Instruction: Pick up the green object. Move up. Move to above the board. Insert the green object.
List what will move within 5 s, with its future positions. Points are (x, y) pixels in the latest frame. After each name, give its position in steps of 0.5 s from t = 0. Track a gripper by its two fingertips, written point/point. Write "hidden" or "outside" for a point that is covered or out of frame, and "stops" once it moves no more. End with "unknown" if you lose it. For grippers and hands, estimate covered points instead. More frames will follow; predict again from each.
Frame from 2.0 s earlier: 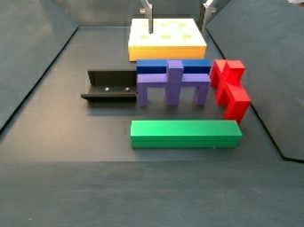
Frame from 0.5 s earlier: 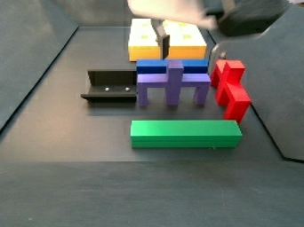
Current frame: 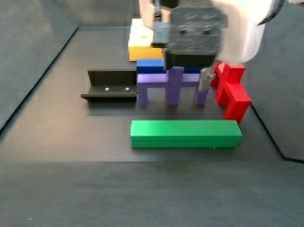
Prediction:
green rectangular bar: (186, 134) (186, 134) (186, 134) (186, 134) (186, 134) (186, 134) (187, 134) (188, 134) (189, 137) (192, 131) (200, 89)
gripper: (169, 67)/(200, 86) (172, 69)/(194, 93) (179, 75)/(194, 103) (186, 96)/(197, 128) (187, 111)/(195, 143) (187, 116)/(193, 147) (189, 124)/(191, 138) (190, 125)/(194, 139) (191, 127)/(195, 142) (194, 123)/(197, 138) (204, 83)/(209, 98)

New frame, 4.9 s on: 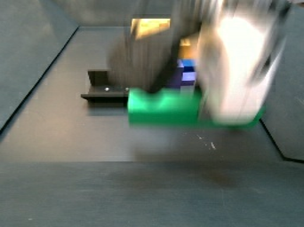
green rectangular bar: (196, 108) (219, 17) hidden hidden hidden hidden hidden hidden hidden (181, 6) (179, 15)
gripper: (197, 104)/(201, 119) (224, 11)/(234, 21) outside outside outside outside outside outside outside outside (172, 8)/(183, 9)

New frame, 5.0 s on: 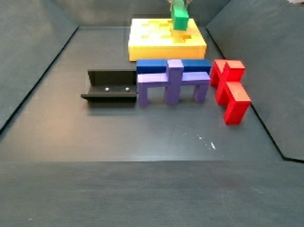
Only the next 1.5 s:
green rectangular bar: (179, 15) (180, 23) (181, 26) (179, 27)
gripper: (172, 8)/(183, 9) (173, 18)/(184, 18) (173, 21)/(184, 21) (171, 22)/(182, 21)

